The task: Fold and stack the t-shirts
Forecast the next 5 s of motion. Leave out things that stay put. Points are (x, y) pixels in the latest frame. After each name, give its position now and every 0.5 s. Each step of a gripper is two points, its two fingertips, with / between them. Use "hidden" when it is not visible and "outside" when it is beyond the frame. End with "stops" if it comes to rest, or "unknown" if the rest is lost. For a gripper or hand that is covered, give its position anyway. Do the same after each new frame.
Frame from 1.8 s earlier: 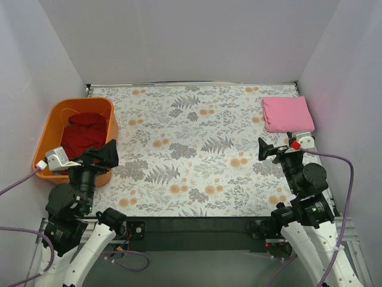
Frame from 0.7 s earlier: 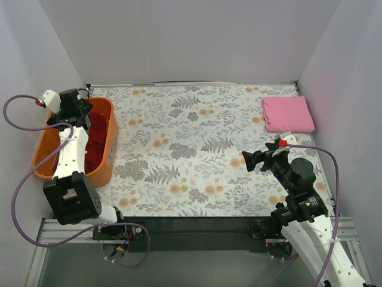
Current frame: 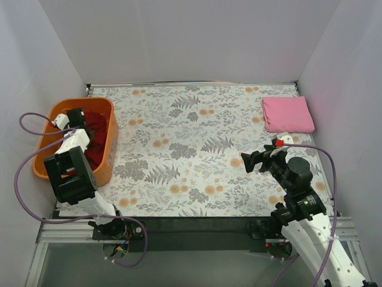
red t-shirt: (82, 141) (142, 114) (211, 99) (219, 152) (216, 163) (216, 163) (216, 163) (217, 163) (218, 163) (217, 161) (207, 144)
robot's left gripper: (88, 140)/(88, 140) (115, 81)/(115, 81) (198, 70)/(198, 70) (173, 135)/(183, 134) (172, 163)/(181, 164) (173, 169)/(181, 173) (171, 173)/(176, 176) (172, 173)/(172, 173) (166, 151)/(166, 151) (160, 149)/(160, 149) (146, 122)/(146, 122)
robot's right gripper: (242, 152)/(262, 146) (243, 152)/(262, 145) (245, 150)/(266, 144) (241, 151)/(261, 145) (237, 155)/(256, 153) (236, 157)/(255, 154) (236, 157)/(254, 154) (236, 157)/(254, 154) (237, 154)/(253, 154) (233, 155)/(243, 156) (252, 112)/(252, 112)

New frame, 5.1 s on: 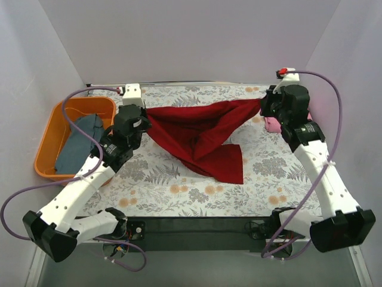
red t-shirt: (203, 136) (197, 155) (197, 155) (197, 155) (197, 155) (202, 131) (208, 101) (213, 91) (217, 114) (211, 129) (197, 133)
robot's left gripper: (142, 110)/(142, 110) (135, 136)/(135, 136) (132, 142)/(132, 142) (131, 142)/(131, 142) (131, 142)/(131, 142) (131, 141)/(131, 141) (133, 72)/(133, 72) (105, 42)/(105, 42) (80, 47)/(80, 47) (133, 68)/(133, 68) (140, 96)/(140, 96)
robot's right gripper: (261, 100)/(261, 100) (255, 153)/(268, 155) (247, 138)/(259, 140) (244, 137)/(254, 138) (241, 135)/(247, 136) (243, 130)/(243, 130) (284, 39)/(284, 39) (337, 21)/(337, 21) outside (284, 15)/(284, 15) (250, 59)/(250, 59)

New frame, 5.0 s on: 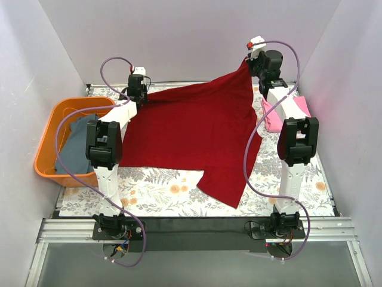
red t-shirt: (197, 133) (196, 133) (195, 134) (195, 139) (194, 142) (194, 143) (193, 143) (199, 157) (202, 165) stops
robot's left gripper: (140, 96)/(140, 96) (137, 88)/(137, 88) (133, 89)/(133, 89) (135, 100)/(135, 100) (134, 106)/(136, 105) (131, 105)/(141, 103) (146, 143)/(155, 141) (146, 167)/(154, 164) (148, 181)/(156, 176) (139, 142)/(148, 137) (131, 140)/(140, 137)
robot's right gripper: (250, 60)/(250, 60) (252, 66)/(252, 66) (261, 75)/(261, 75) (258, 93)/(258, 93) (253, 112)/(255, 112) (230, 128)/(241, 127) (205, 161)/(212, 158) (209, 175)/(216, 171) (222, 187)/(230, 182) (194, 140)/(201, 133) (175, 134)/(180, 127)

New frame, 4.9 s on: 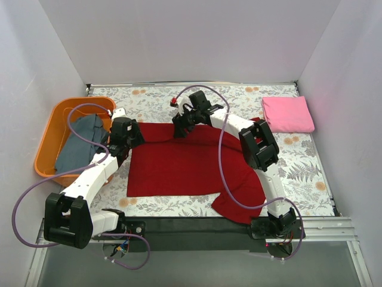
robot's left gripper: (131, 139)/(140, 136) (131, 139)/(140, 136) (131, 139)/(140, 136) (131, 138)/(140, 136) (131, 139)/(140, 136) (133, 140)/(142, 137) (146, 133)/(150, 132) (147, 142)/(148, 141) (138, 146)/(139, 145) (134, 149)/(137, 147) (130, 142)/(141, 137)
robot's right gripper: (173, 136)/(178, 129) (169, 141)/(172, 135) (171, 142)/(175, 135) (168, 147)/(171, 142) (168, 152)/(171, 146) (170, 156)/(172, 149) (170, 154)/(174, 147) (183, 150)/(188, 142) (220, 136)/(229, 133) (232, 135)/(241, 134) (225, 129)/(230, 127)

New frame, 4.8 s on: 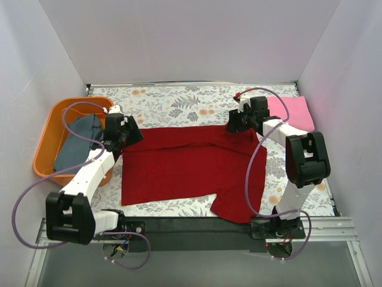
robot's left gripper: (132, 138)/(141, 134) (129, 150)/(140, 146) (129, 150)/(140, 146) (130, 150)/(141, 146) (131, 150)/(142, 147) (131, 150)/(142, 147) (131, 150)/(142, 147) (131, 150)/(142, 147) (131, 150)/(142, 147) (134, 134)/(144, 130) (136, 132)/(144, 129)
robot's right gripper: (227, 128)/(234, 126) (224, 131)/(226, 130) (222, 133)/(222, 133) (212, 163)/(214, 162) (235, 150)/(244, 149) (228, 144)/(235, 143) (223, 151)/(230, 148) (229, 159)/(236, 156) (236, 170)/(243, 167) (247, 119)/(253, 119) (244, 116)/(248, 117)

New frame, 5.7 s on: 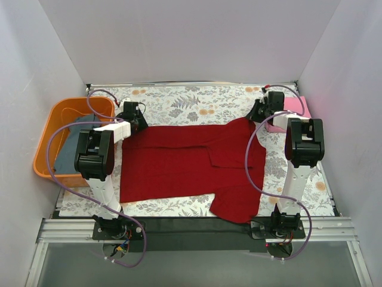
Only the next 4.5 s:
red t-shirt: (196, 166) (196, 163) (196, 162) (198, 160) (200, 157) (201, 156) stops
robot's left gripper: (135, 130)/(142, 126) (134, 128)/(141, 124) (135, 126)/(145, 120) (137, 124)/(147, 118) (141, 133)/(151, 128) (146, 120)/(156, 115) (135, 108)/(149, 103) (137, 152)/(149, 147) (135, 179)/(143, 174) (130, 183)/(138, 178)
robot's right gripper: (247, 116)/(247, 117) (256, 115)/(257, 115) (255, 107)/(262, 108) (242, 126)/(247, 127) (247, 133)/(252, 135) (252, 125)/(259, 127) (261, 110)/(273, 112) (261, 143)/(277, 147) (254, 148)/(270, 151) (253, 152)/(268, 154)

